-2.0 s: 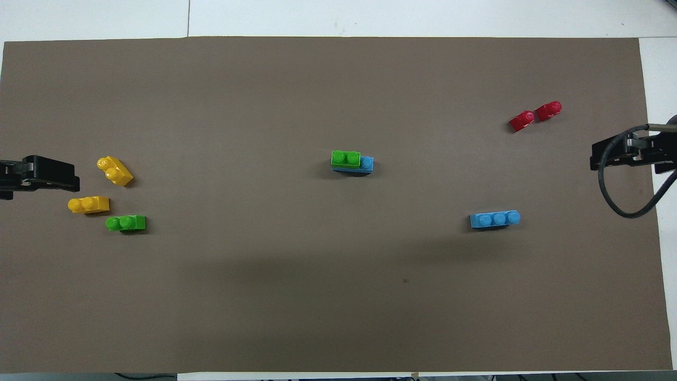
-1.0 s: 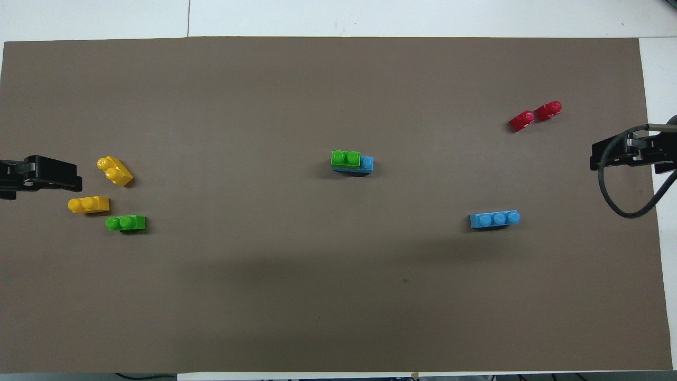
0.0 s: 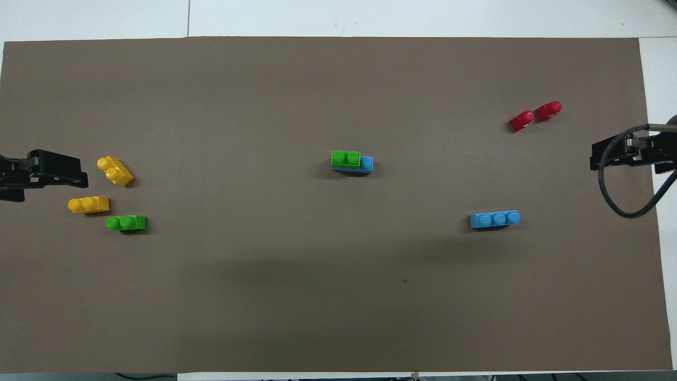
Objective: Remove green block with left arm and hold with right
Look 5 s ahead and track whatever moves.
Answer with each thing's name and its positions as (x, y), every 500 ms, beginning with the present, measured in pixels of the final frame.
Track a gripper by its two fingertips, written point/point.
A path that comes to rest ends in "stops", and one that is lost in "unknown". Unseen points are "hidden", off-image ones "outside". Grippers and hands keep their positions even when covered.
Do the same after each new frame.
robot's left gripper: (81, 180)/(20, 193) (119, 149)/(79, 197) (150, 146)/(134, 205) (204, 150)/(196, 207) (269, 153)/(266, 202) (299, 136)/(300, 181) (319, 128)/(322, 169) (329, 123)/(332, 163) (332, 130)/(337, 169) (333, 134)/(338, 173) (336, 140)/(341, 178)
robot's right gripper: (656, 166)/(595, 163) (656, 166)/(595, 163) (656, 166)/(595, 163) (656, 168)/(595, 165) (669, 161)/(607, 157) (642, 175)/(600, 137) (540, 173)/(531, 122) (489, 179)/(481, 134) (448, 171)/(446, 128) (430, 178)/(429, 136) (410, 182)/(411, 142)

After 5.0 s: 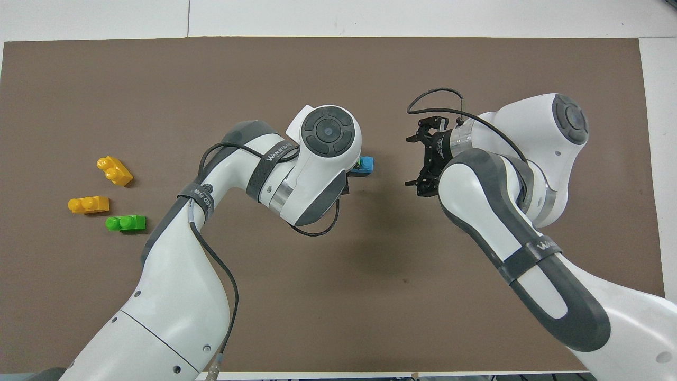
green block: hidden hidden hidden hidden (346, 158) (347, 156) (347, 153) (346, 152) hidden hidden (242, 145)
long blue block: (353, 165) (353, 165) (353, 165) (353, 165) (353, 163) (353, 159) (353, 156) (353, 156) (353, 156) (369, 149) (388, 142)
robot's left gripper: (336, 140)/(341, 178) (337, 142)/(342, 179) (336, 141)/(341, 179) (336, 141)/(341, 179) (334, 140)/(339, 178) (334, 139)/(340, 177) (334, 135)/(340, 172) (332, 138)/(337, 162) (333, 142)/(336, 157) (305, 121)/(309, 137) (234, 134)/(235, 151)
robot's right gripper: (410, 182)/(411, 142) (388, 180)/(391, 142) (374, 172)/(378, 134) (366, 172)/(370, 136) (363, 169)/(366, 139) (359, 161)/(361, 148) (359, 161)/(361, 148) (359, 161)/(361, 148) (360, 161)/(361, 147) (359, 159)/(361, 146) (388, 149)/(387, 135)

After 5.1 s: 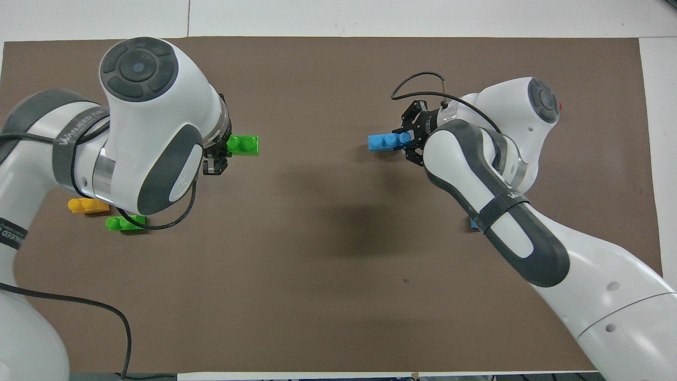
green block: (242, 145) (177, 153) (159, 164) (167, 172) stops
long blue block: (390, 141) (448, 141) (471, 148) (480, 154) stops
robot's left gripper: (224, 136)/(224, 153) (153, 140)/(149, 156) (148, 151)/(140, 164) (161, 159)/(154, 171) (163, 159)/(152, 173) (166, 148)/(139, 175) (136, 128)/(97, 148) (91, 140)/(38, 151) (58, 187)/outside (59, 196)/outside (70, 181)/(10, 189)
robot's right gripper: (399, 147)/(398, 133) (461, 145)/(457, 131) (484, 153)/(480, 140) (488, 158)/(484, 145) (487, 160)/(484, 147) (492, 169)/(484, 131) (524, 162)/(514, 120) (588, 155)/(554, 121) (660, 179)/(602, 171) outside/(616, 184) outside/(618, 184)

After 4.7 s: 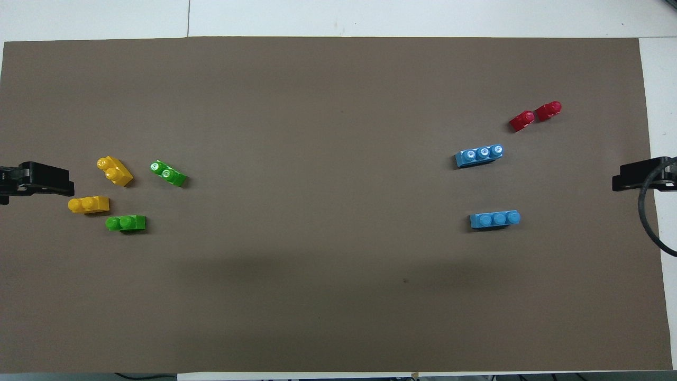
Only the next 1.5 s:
robot's left gripper: (67, 188)/(5, 196) (69, 179)/(8, 187) stops

